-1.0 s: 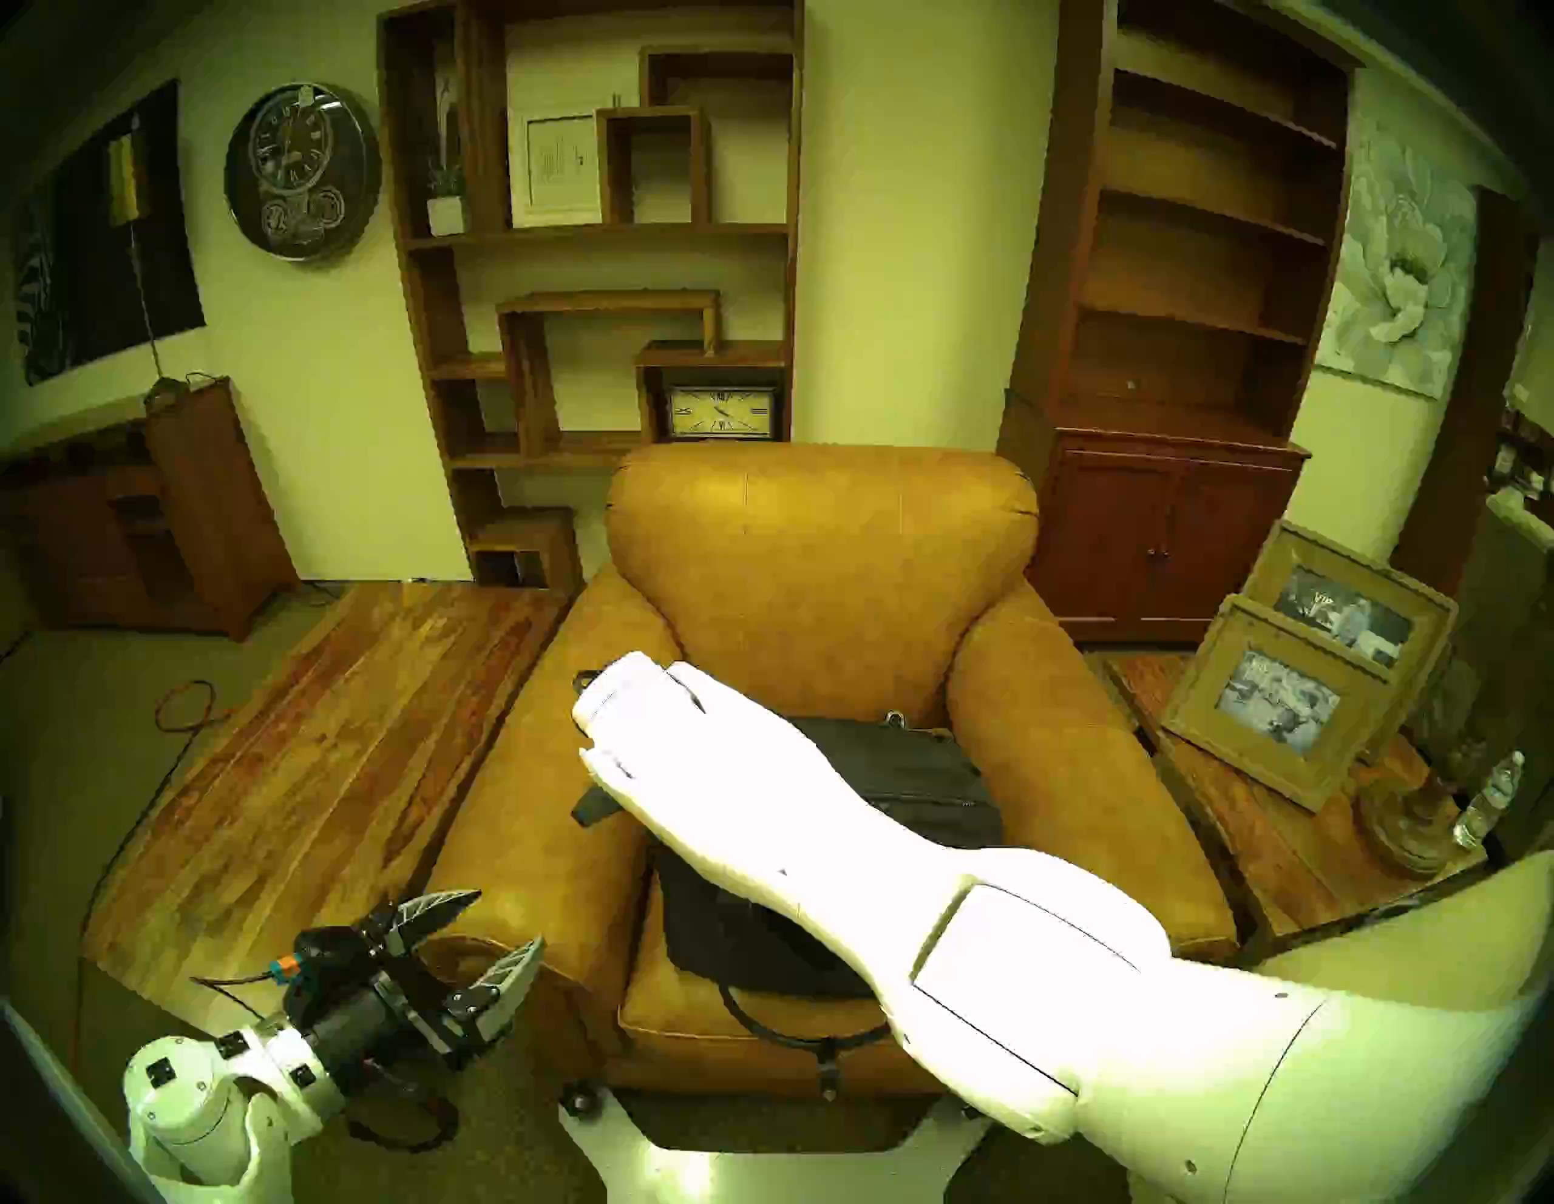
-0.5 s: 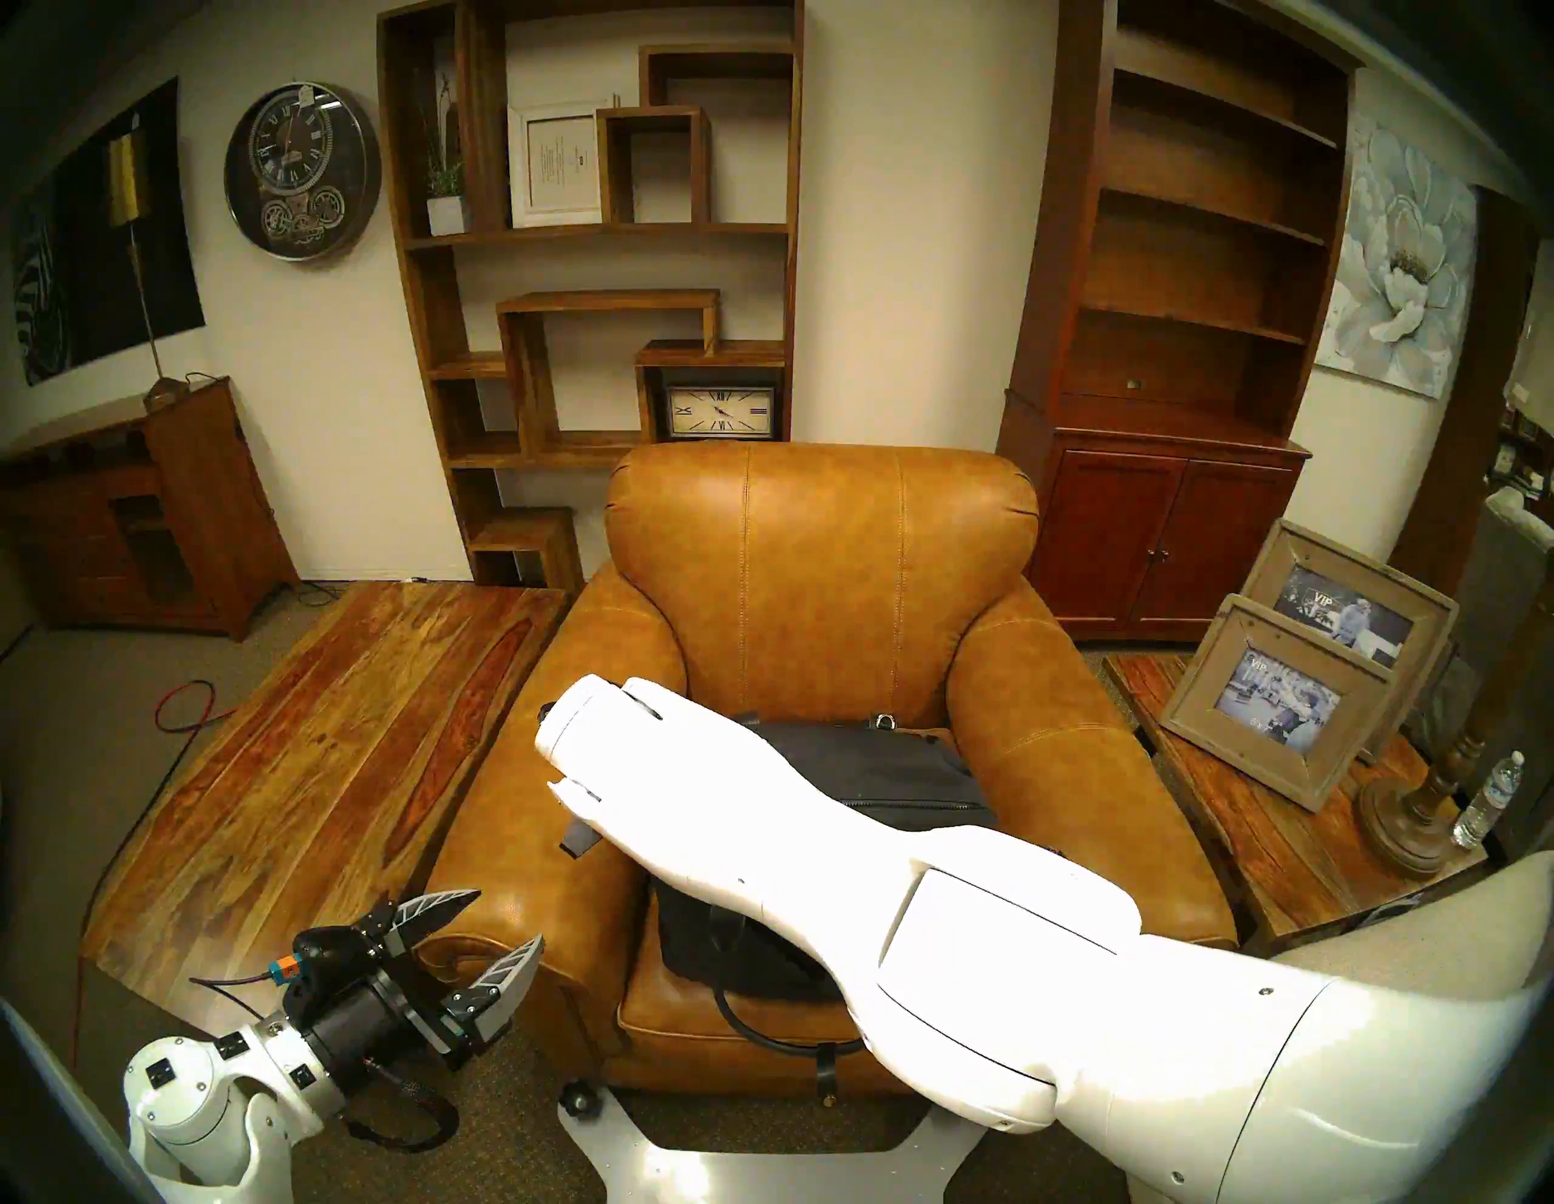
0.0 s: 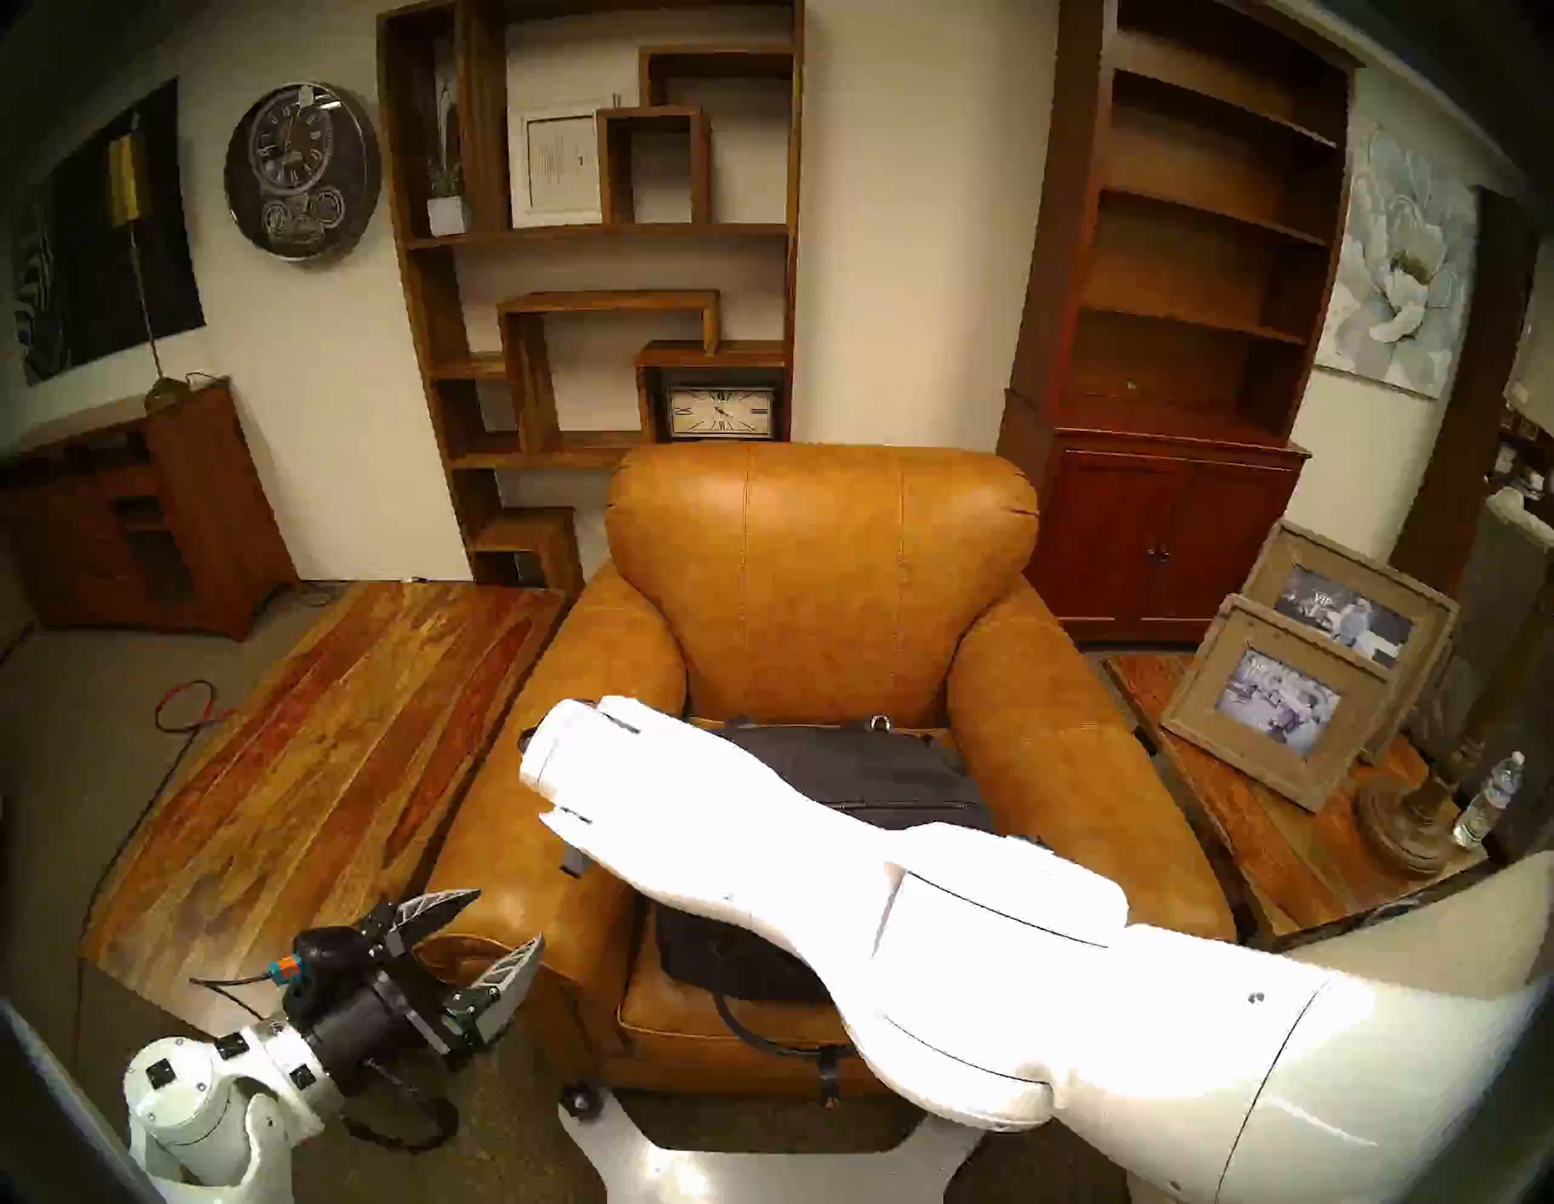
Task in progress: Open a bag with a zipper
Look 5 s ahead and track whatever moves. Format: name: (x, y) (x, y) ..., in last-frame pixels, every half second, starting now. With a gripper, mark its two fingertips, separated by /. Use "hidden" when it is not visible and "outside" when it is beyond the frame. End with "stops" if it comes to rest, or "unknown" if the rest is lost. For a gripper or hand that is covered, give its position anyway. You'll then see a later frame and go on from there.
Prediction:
robot's right gripper: (608, 826)/(607, 828) (600, 845)/(599, 847) (573, 811)/(551, 853) (594, 701)/(550, 753) (621, 742)/(573, 787) (653, 771)/(601, 810) (686, 776)/(630, 808) (704, 758)/(643, 782) (749, 740)/(684, 754) (750, 737)/(679, 747) (807, 734)/(730, 739)

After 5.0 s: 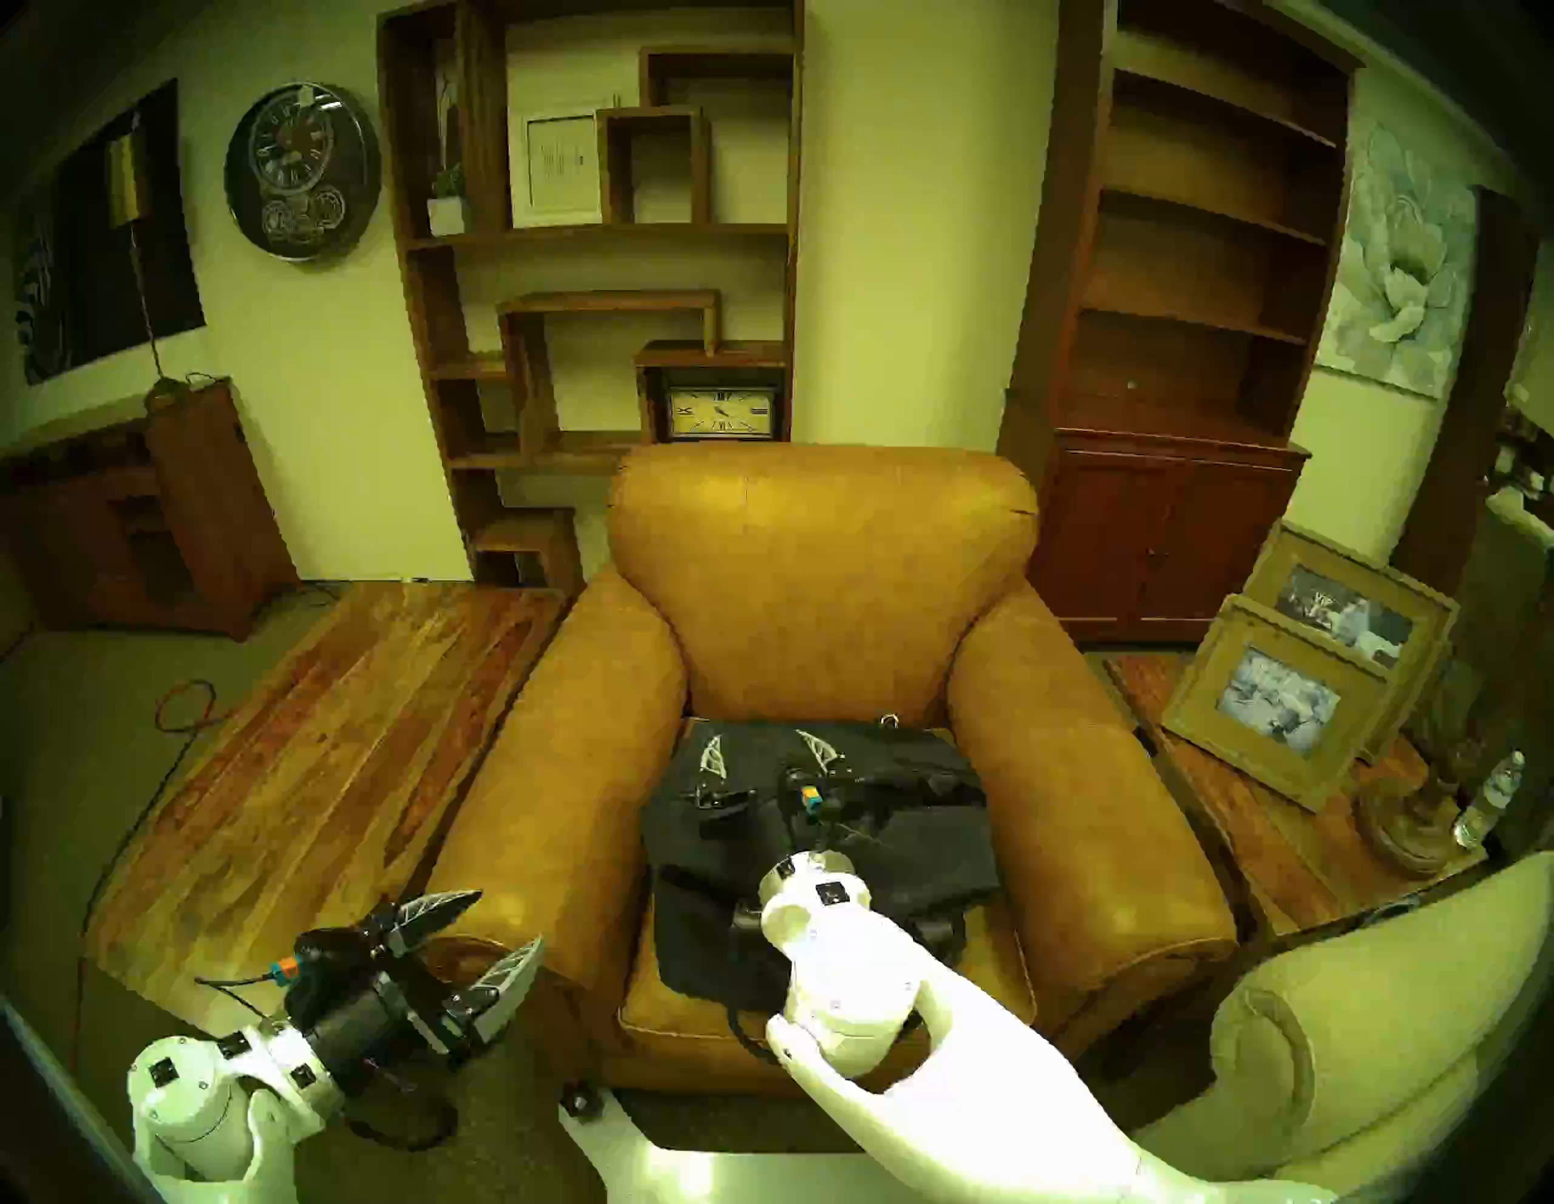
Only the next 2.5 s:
robot's right gripper: (807, 734)/(730, 739) (964, 741)/(884, 737) (989, 815)/(904, 821) (1019, 874)/(931, 890) (1050, 928)/(962, 954) (1102, 927)/(1013, 957)

